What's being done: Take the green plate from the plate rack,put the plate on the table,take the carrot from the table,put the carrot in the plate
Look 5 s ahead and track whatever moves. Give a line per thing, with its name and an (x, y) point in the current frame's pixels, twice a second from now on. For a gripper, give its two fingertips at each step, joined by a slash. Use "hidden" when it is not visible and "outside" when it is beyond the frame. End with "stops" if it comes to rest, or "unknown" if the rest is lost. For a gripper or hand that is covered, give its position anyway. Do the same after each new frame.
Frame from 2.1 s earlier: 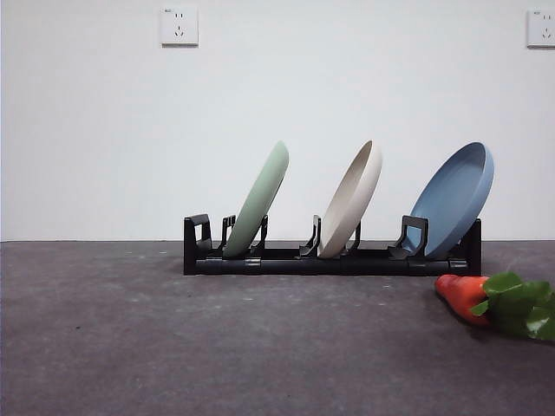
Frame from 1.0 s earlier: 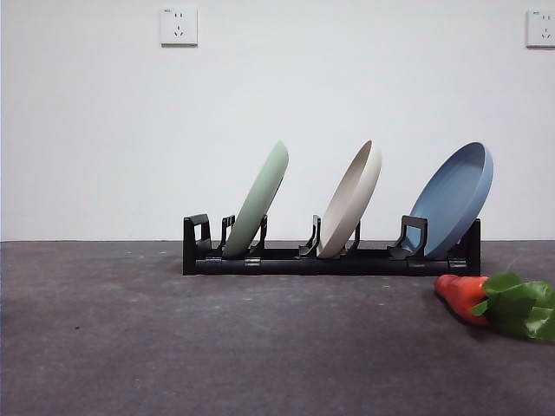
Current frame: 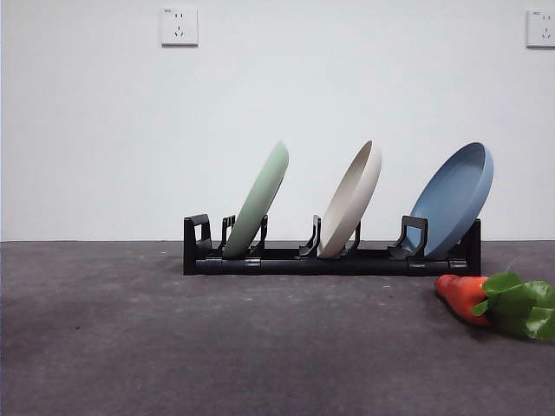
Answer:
green plate: (256, 199) (256, 199) (256, 199) (256, 199) (256, 199) (258, 198) (255, 136) (252, 86) (260, 119) (290, 276) (294, 302)
left gripper: outside outside outside (252, 139)/(304, 122) (260, 162)/(301, 153) (275, 162)/(289, 163) (277, 97)/(282, 100) (278, 45)/(284, 49) (292, 87)/(299, 95) (324, 281)/(329, 298) (318, 240)/(339, 263)

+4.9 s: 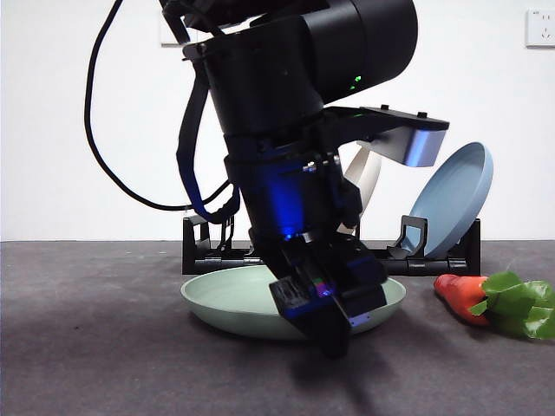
orange carrot with green leaves: (498, 305) (498, 305) (498, 305) (499, 306) (494, 288) (451, 207) (347, 261) (323, 290) stops
left gripper: (331, 321)/(336, 356) (284, 42)/(346, 36) outside outside outside outside outside outside outside outside outside
right gripper: outside (517, 45)/(553, 69) (448, 219)/(528, 234) (448, 289)/(527, 289) (458, 281)/(511, 276) (416, 198)/(457, 196) (311, 257)/(348, 254) (275, 290)/(343, 282) (312, 151)/(403, 177) outside outside

